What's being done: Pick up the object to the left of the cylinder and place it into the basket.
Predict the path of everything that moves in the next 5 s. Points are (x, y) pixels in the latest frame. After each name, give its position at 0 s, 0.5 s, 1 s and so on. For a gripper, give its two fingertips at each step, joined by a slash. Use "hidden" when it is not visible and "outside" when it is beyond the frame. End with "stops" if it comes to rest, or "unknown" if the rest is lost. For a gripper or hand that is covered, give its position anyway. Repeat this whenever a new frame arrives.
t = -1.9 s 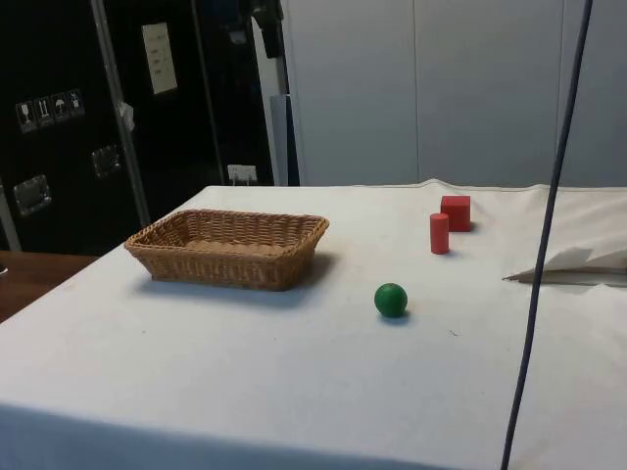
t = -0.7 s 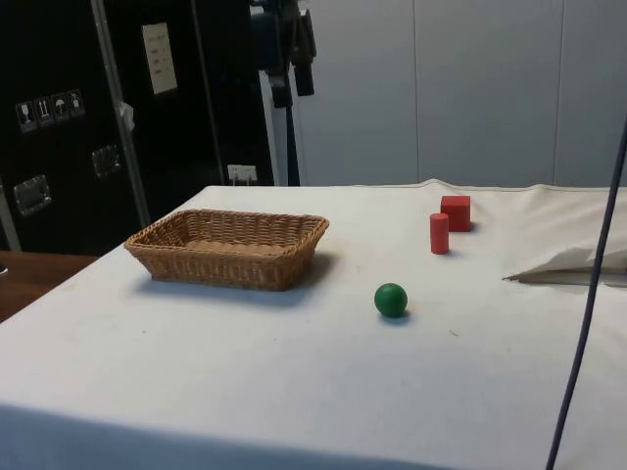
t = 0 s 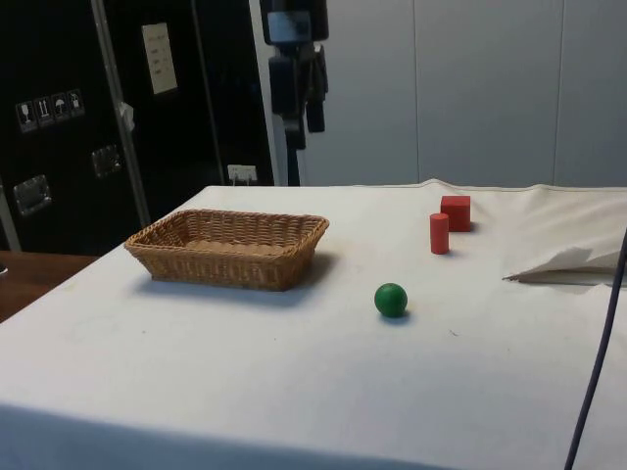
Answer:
green ball: (391, 300) (391, 300) (391, 300) (391, 300) (391, 300) (391, 300) (391, 300) (391, 300) (391, 296) (385, 289) (367, 274)
black two-finger gripper: (296, 148)/(316, 131) (313, 185)/(331, 164) (331, 211)/(347, 188) (353, 238)/(365, 212) (365, 262)/(376, 235) (375, 282)/(384, 252) (383, 298)/(390, 266) (390, 314)/(396, 280) (392, 316)/(396, 289) (385, 309)/(389, 288) (366, 295)/(371, 273)

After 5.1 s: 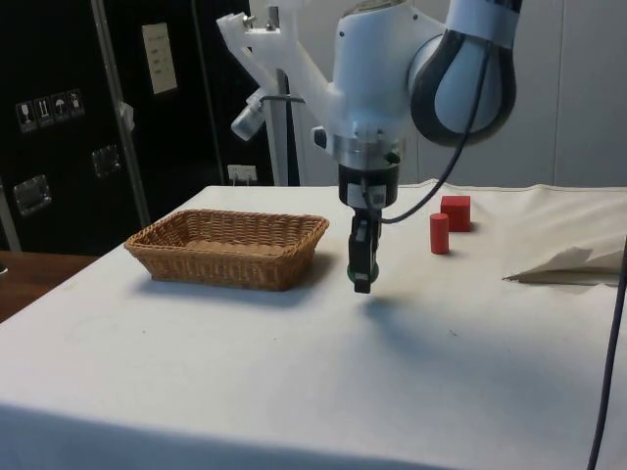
green ball: (363, 271) (345, 252) (329, 222) (307, 200) (280, 191) (258, 190) (243, 201) (237, 215) (235, 228) (234, 239) (232, 242)
black two-finger gripper: (362, 292)/(367, 270) (343, 271)/(349, 251) (326, 242)/(333, 222) (304, 218)/(312, 201) (276, 208)/(285, 192) (254, 207)/(263, 192) (239, 217)/(249, 203) (233, 230)/(243, 216) (230, 242)/(242, 226) (227, 252)/(242, 232) (222, 255)/(246, 221)

